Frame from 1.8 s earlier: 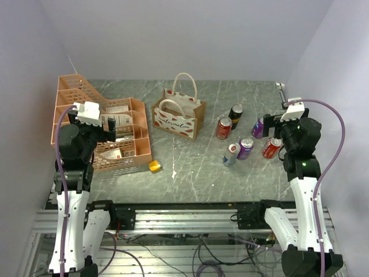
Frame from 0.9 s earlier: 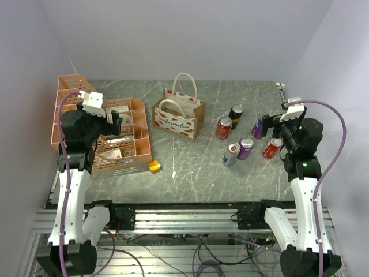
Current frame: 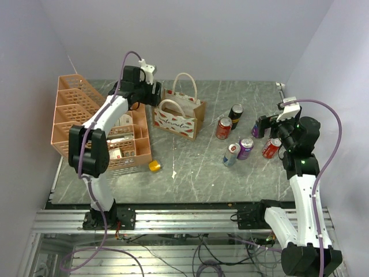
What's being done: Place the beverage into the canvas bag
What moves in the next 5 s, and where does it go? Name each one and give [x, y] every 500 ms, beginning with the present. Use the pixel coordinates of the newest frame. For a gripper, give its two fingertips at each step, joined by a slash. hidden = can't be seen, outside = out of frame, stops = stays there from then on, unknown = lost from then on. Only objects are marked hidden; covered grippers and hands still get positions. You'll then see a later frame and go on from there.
watermelon-print canvas bag: [179, 114] [182, 118] [184, 128] [183, 134] [183, 136] [183, 136] [183, 136] [184, 136] [184, 136] [187, 142] [188, 153]
slim blue and silver can: [231, 155] [231, 155] [231, 155] [231, 155] [231, 155] [231, 154] [230, 145] [225, 126] [210, 119] [195, 123] [187, 134]
robot's left gripper: [149, 97]/[162, 101] [162, 105]/[164, 105] [167, 125]/[167, 125] [162, 135]/[170, 138] [159, 131]/[170, 136] [157, 129]/[170, 135] [159, 122]/[172, 129] [167, 128]/[169, 129] [166, 131]/[168, 132] [170, 138]/[170, 138] [170, 145]/[172, 146]
robot's right gripper: [257, 120]/[280, 114] [254, 122]/[277, 115] [248, 126]/[269, 116] [235, 147]/[248, 132] [228, 155]/[238, 140] [228, 152]/[234, 143] [228, 150]/[233, 141] [228, 122]/[234, 112] [213, 117]/[218, 106] [195, 121]/[199, 111] [186, 134]/[189, 123]

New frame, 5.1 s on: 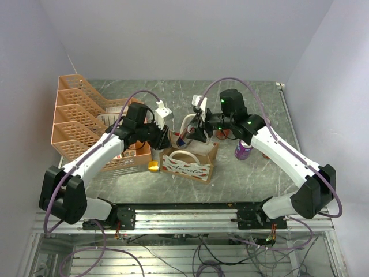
slim blue and silver can: [186, 136] [181, 141] [179, 143] [177, 145] stops
robot's left gripper: [170, 144]/[172, 146] [166, 143]/[168, 145] [165, 144]/[165, 144] [163, 144]/[163, 144] stops
robot's right gripper: [187, 136]/[189, 125] [179, 146]/[181, 134] [176, 143]/[179, 132] [174, 145]/[178, 135] [173, 146]/[177, 136] [171, 145]/[175, 135] [171, 148]/[176, 134] [171, 147]/[176, 132] [171, 145]/[176, 130] [173, 144]/[177, 128] [177, 140]/[181, 123]

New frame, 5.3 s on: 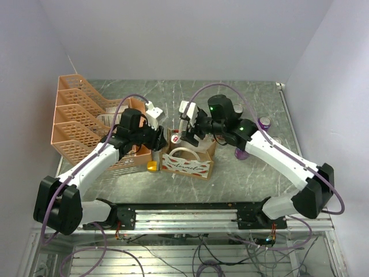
robot's left gripper: [162, 139]/[168, 144] [163, 121]/[174, 134] [180, 119]/[184, 127] [185, 122]/[188, 126] [186, 124]/[186, 125] [183, 125]/[183, 125] [181, 122]/[181, 122] [180, 123]/[184, 125] stops
robot's right gripper: [180, 138]/[186, 120] [209, 121]/[219, 104] [223, 129]/[233, 114] [223, 134]/[233, 120] [224, 135]/[233, 121] [224, 135]/[233, 122] [227, 131]/[238, 120] [226, 130]/[239, 120] [220, 135]/[233, 125] [219, 129]/[233, 120] [217, 128]/[229, 119]

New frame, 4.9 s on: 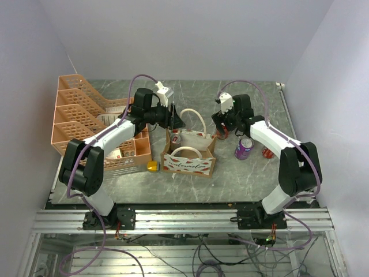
red cola can: [222, 129] [221, 129] [222, 127] [224, 125] [222, 120] [207, 127] [195, 137] [193, 140] [193, 142] [192, 144] [190, 146]
robot's left gripper: [179, 123]/[185, 125] [179, 122]/[185, 125] [178, 122]/[185, 125] [177, 121]/[185, 125] [174, 116]/[184, 124] [167, 120]/[172, 134] [164, 135]/[166, 150] [173, 149]/[169, 164] [177, 154]/[176, 158] [176, 163]/[176, 163] [175, 166]/[175, 166]
robot's right gripper: [217, 128]/[230, 119] [215, 127]/[227, 119] [215, 128]/[226, 120] [217, 129]/[226, 122] [222, 116]/[232, 105] [204, 131]/[209, 118] [193, 139]/[197, 125] [191, 143]/[193, 129] [189, 143]/[192, 130] [187, 143]/[192, 130] [186, 147]/[190, 134]

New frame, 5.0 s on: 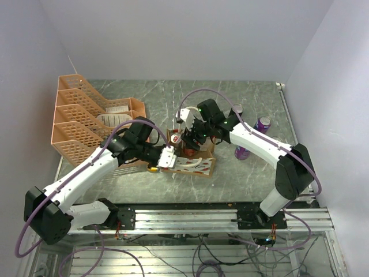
robot's right gripper: [186, 146]/[190, 134] [186, 151]/[189, 138] [186, 153]/[188, 140] [186, 152]/[188, 140] [185, 153]/[188, 139] [183, 150]/[186, 135] [185, 142]/[189, 126] [213, 125]/[223, 109] [237, 121]/[253, 110] [238, 141]/[255, 131] [238, 148]/[252, 140]

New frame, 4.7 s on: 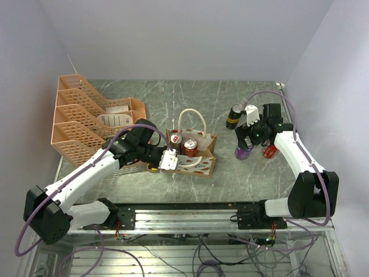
purple Fanta can: [244, 148] [244, 148] [232, 137] [214, 131] [186, 143] [180, 146] [181, 150] [180, 152] [178, 154] [177, 156] [177, 158]
robot's left gripper: [175, 166]/[175, 166] [175, 166]/[175, 166] [173, 167]/[173, 167] [172, 175]/[172, 175] stops
robot's right gripper: [239, 145]/[255, 136] [240, 148]/[250, 141] [241, 132]/[250, 122] [214, 135]/[218, 121] [186, 145]/[186, 131] [181, 148]/[181, 135] [181, 153]/[181, 140] [179, 157]/[180, 144] [177, 161]/[178, 148] [176, 162]/[176, 150] [175, 164]/[176, 151]

